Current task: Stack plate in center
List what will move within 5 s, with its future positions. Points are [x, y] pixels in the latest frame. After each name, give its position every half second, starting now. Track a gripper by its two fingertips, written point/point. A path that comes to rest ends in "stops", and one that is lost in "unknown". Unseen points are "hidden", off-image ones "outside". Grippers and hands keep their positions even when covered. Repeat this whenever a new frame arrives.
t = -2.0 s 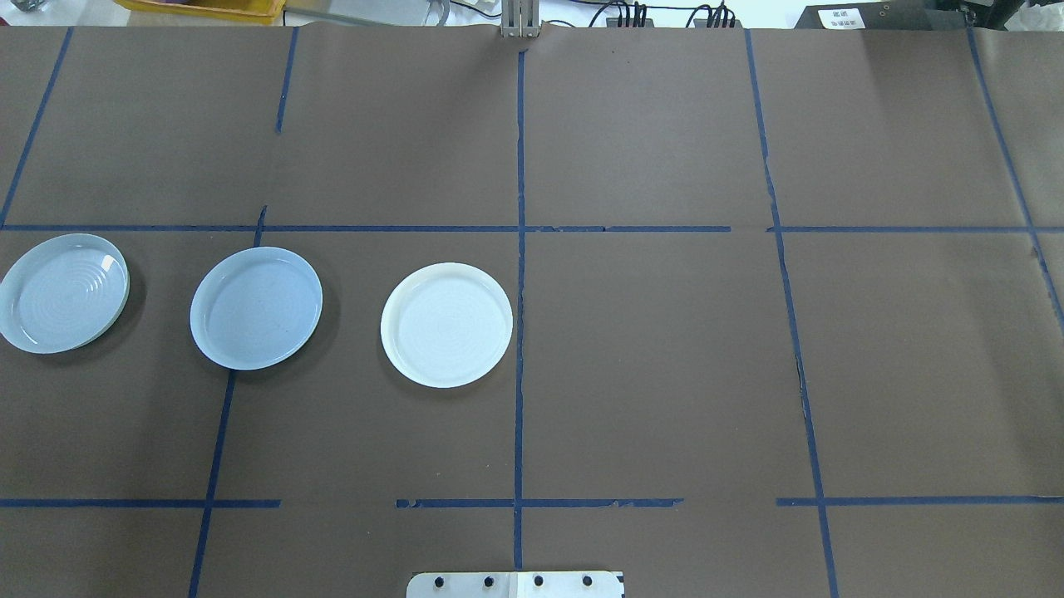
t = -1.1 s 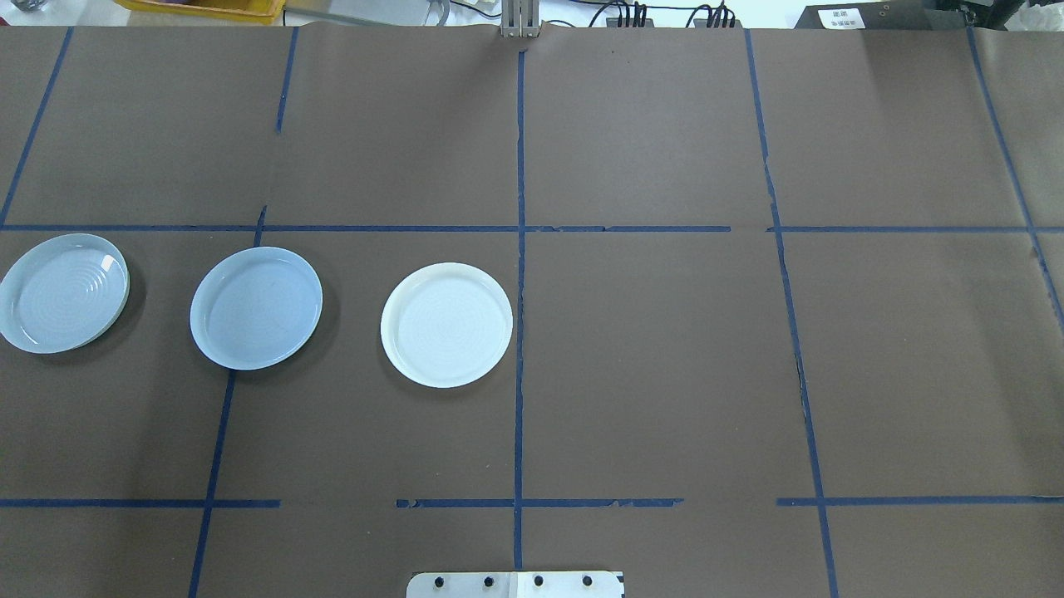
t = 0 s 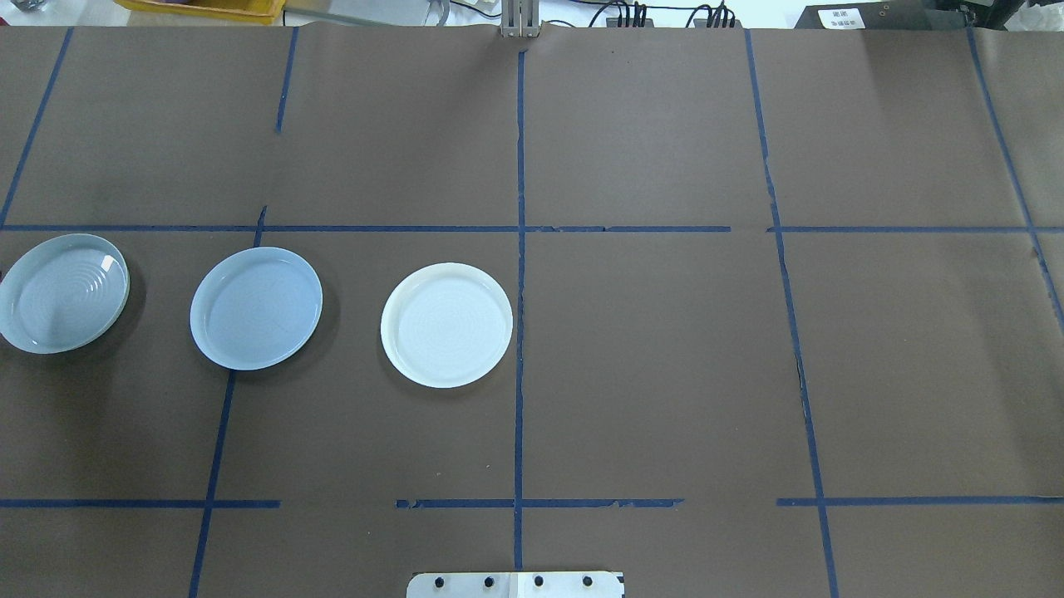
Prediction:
glossy pale blue plate: [63, 294] [63, 294] [63, 294] [65, 294] [76, 292] [111, 242] [194, 269] [231, 289] [253, 305] stops
black gripper: outside [23, 281]/[0, 304] [28, 290]/[0, 311] [18, 296]/[8, 302] [26, 294]/[19, 298] [58, 256]/[51, 259] [141, 284]/[135, 287] [179, 301]/[169, 306] [211, 301]/[175, 317] [278, 295]/[223, 323] [382, 316]/[328, 348]

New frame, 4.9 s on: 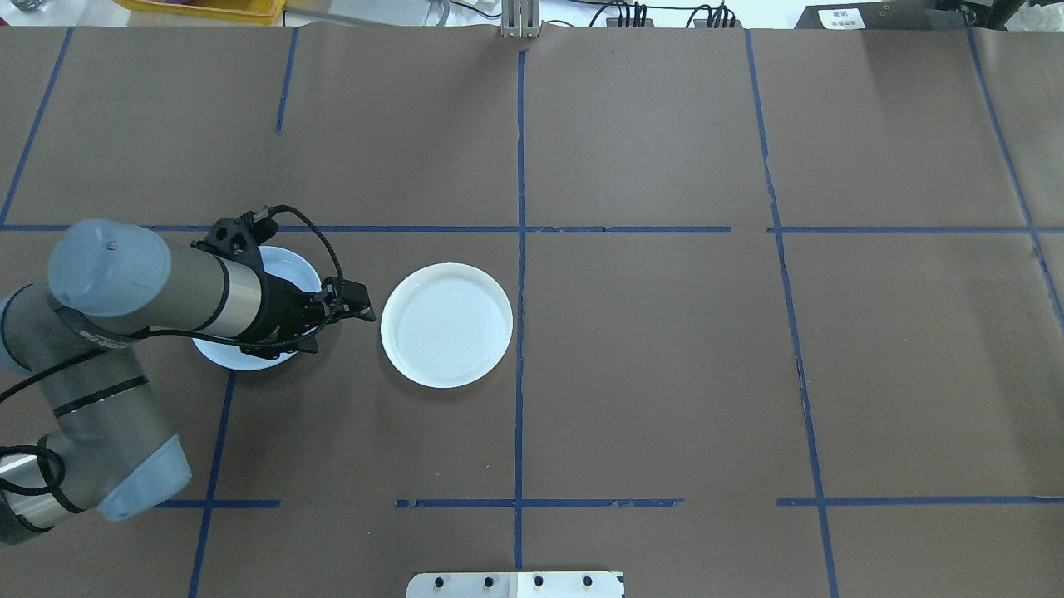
white plate: [447, 326] [447, 326] [448, 325] [453, 322] [448, 318] [409, 292] [318, 274] [258, 286] [252, 296] [253, 305] [254, 307]
black gripper: [374, 314]/[319, 346] [409, 325]/[360, 356] [412, 334]/[380, 353] [401, 345]/[396, 348] [395, 341]/[388, 343] [350, 308]/[343, 311] [256, 280]/[249, 283] [200, 288]/[193, 291] [195, 297]/[188, 300] [173, 287]/[137, 298] [94, 265]/[42, 275]

